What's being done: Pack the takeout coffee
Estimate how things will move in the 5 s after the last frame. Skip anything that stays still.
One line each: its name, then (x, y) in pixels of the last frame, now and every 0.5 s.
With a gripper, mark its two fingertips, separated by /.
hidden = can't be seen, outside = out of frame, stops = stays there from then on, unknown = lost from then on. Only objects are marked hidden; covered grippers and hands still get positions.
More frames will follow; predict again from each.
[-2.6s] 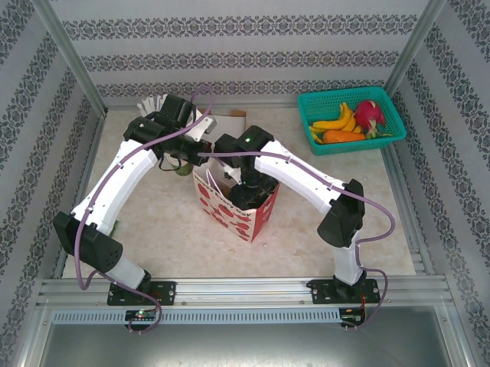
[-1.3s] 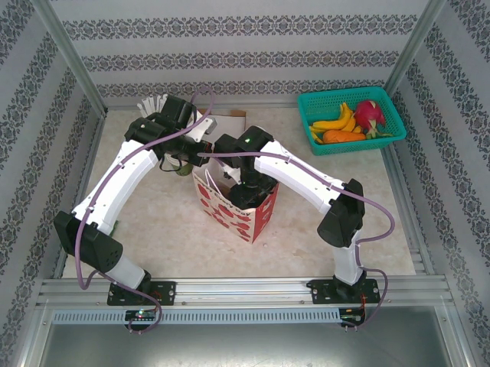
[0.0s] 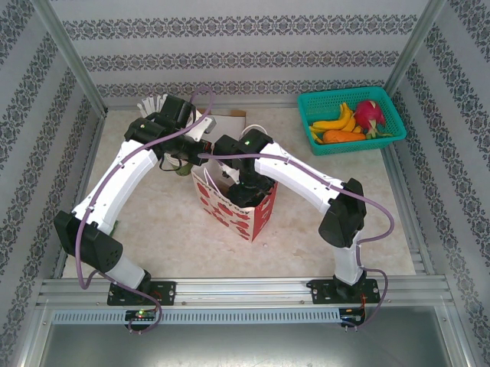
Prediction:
robot's right gripper: (242, 210)/(262, 195) (242, 209)/(262, 194) (242, 208)/(261, 194) (242, 210)/(261, 196) (243, 212)/(263, 199) (244, 213)/(263, 200) (244, 214)/(263, 201) (244, 215)/(264, 202) stops

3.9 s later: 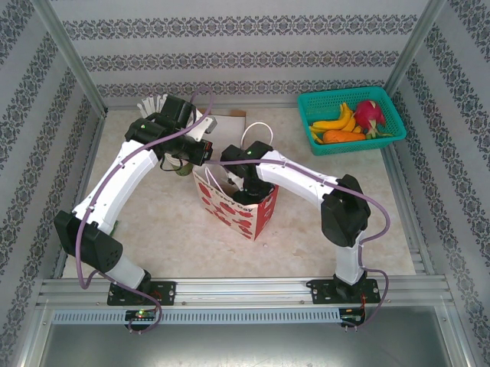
robot's right gripper: (244, 216)/(264, 204) (245, 217)/(264, 205) (245, 218)/(264, 206) (245, 216)/(264, 205) (244, 216)/(264, 205) (245, 216)/(264, 206) (242, 213)/(262, 203) (241, 210)/(261, 200) (237, 204)/(261, 193) (235, 198)/(261, 186) (232, 180)/(260, 168)

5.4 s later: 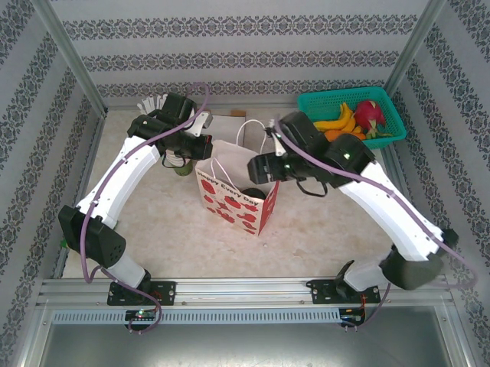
paper bag with red print: (237, 185) (237, 185) (236, 183) (235, 178) (235, 176) stops
coffee cup with black lid: (252, 200) (252, 200) (251, 199) (252, 190) (252, 186) hidden hidden hidden hidden hidden hidden
robot's left gripper: (210, 153)/(210, 153) (210, 153)/(210, 153) (209, 152)/(209, 152) (206, 154)/(210, 154) (197, 153)/(213, 152) (153, 144)/(182, 136) (146, 136)/(172, 131) (152, 120)/(168, 120) (153, 122)/(163, 123) (157, 126)/(160, 127) (157, 125)/(158, 125)
robot's right gripper: (254, 171)/(280, 165) (266, 183)/(285, 184) (267, 182)/(270, 182) (271, 170)/(272, 170) (270, 157)/(271, 157) (266, 154)/(271, 153) (263, 127)/(292, 126) (287, 127)/(318, 130) (291, 127)/(322, 130) (294, 127)/(326, 131) (297, 129)/(328, 133)

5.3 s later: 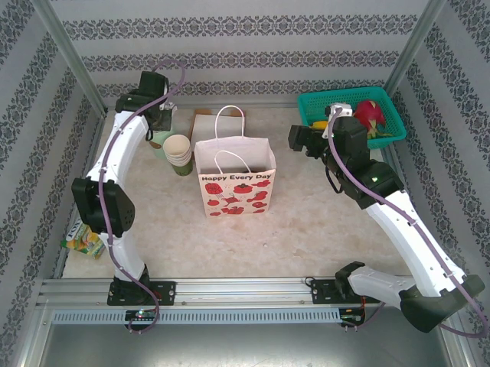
white wrapped straw: (165, 124) (162, 125) (162, 130) (171, 135) (183, 147) (194, 158) (203, 159) (213, 160) hidden hidden hidden
robot's left gripper: (156, 123)/(156, 123) (151, 118)/(152, 118) (146, 128)/(147, 128) (146, 136)/(147, 136) (160, 154)/(160, 155) (178, 150)/(179, 150) (197, 151)/(198, 152) (202, 154)/(206, 156) (205, 150)/(218, 156) (183, 155)/(202, 162) (194, 157)/(196, 158)
robot's right gripper: (297, 129)/(329, 133) (295, 127)/(325, 133) (276, 132)/(302, 130) (274, 134)/(300, 130) (278, 133)/(305, 131) (260, 143)/(283, 134) (260, 141)/(286, 133) (262, 140)/(288, 134) (265, 142)/(292, 138) (282, 132)/(309, 135) (282, 129)/(307, 136)

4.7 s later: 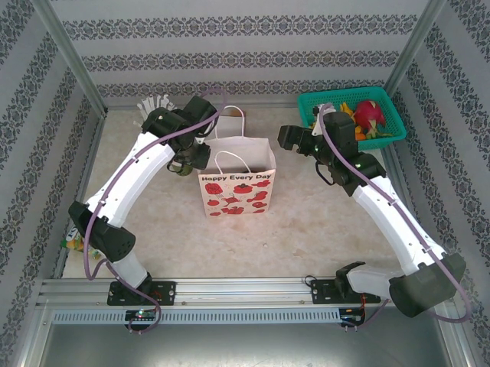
paper bag with red print: (236, 174) (231, 175) (204, 180) (191, 183) (192, 183) (195, 182) (203, 180) (213, 180) stops
coffee cup with black lid: hidden hidden (215, 187) (210, 189) (211, 188) (215, 188) (220, 188) (230, 188) stops
cardboard napkin tray: (217, 135) (217, 135) (217, 135) (217, 135) (235, 139) (258, 143) (273, 164) (282, 180) (284, 183) stops
white napkin: (218, 134) (218, 134) (218, 134) (218, 134) (235, 138) (256, 143) (270, 163) (279, 180) (281, 183) stops
robot's left gripper: (189, 158)/(200, 162) (193, 157)/(193, 157) (164, 169)/(164, 169) (149, 175)/(150, 175) (153, 173)/(154, 173) (157, 171)/(157, 171) (167, 169)/(167, 169) (178, 166)/(178, 166) (181, 166)/(184, 166) (163, 160)/(185, 161) (144, 152)/(174, 144)
robot's right gripper: (284, 131)/(311, 136) (276, 131)/(301, 138) (254, 127)/(276, 132) (241, 141)/(255, 145) (250, 147)/(252, 147) (283, 148)/(284, 148) (303, 176)/(303, 176) (312, 192)/(313, 192) (314, 195)/(315, 195) (308, 190)/(322, 191) (273, 178)/(300, 179)

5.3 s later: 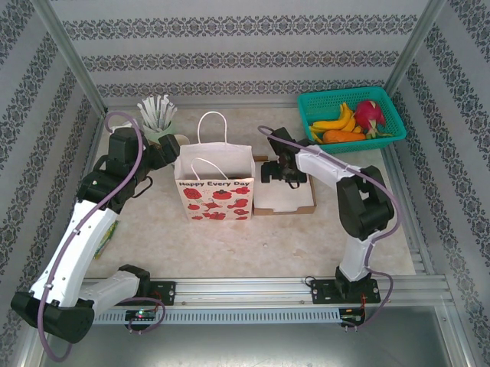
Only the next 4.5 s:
white napkin: (283, 184) (283, 185) (283, 185) (283, 185) (283, 184) (283, 182) (283, 182) (284, 182) (285, 179) (286, 167)
robot's left gripper: (143, 154)/(171, 142) (140, 154)/(168, 141) (139, 154)/(168, 141) (140, 154)/(168, 141) (143, 154)/(171, 142) (145, 154)/(173, 142) (146, 154)/(174, 142) (146, 153)/(174, 142) (146, 153)/(174, 142) (153, 148)/(182, 141)
robot's right gripper: (269, 179)/(294, 179) (272, 186)/(289, 185) (278, 183)/(286, 183) (280, 182)/(287, 182) (281, 182)/(288, 181) (280, 183)/(290, 182) (285, 181)/(289, 180) (283, 182)/(289, 182) (286, 182)/(287, 182) (293, 167)/(294, 167)

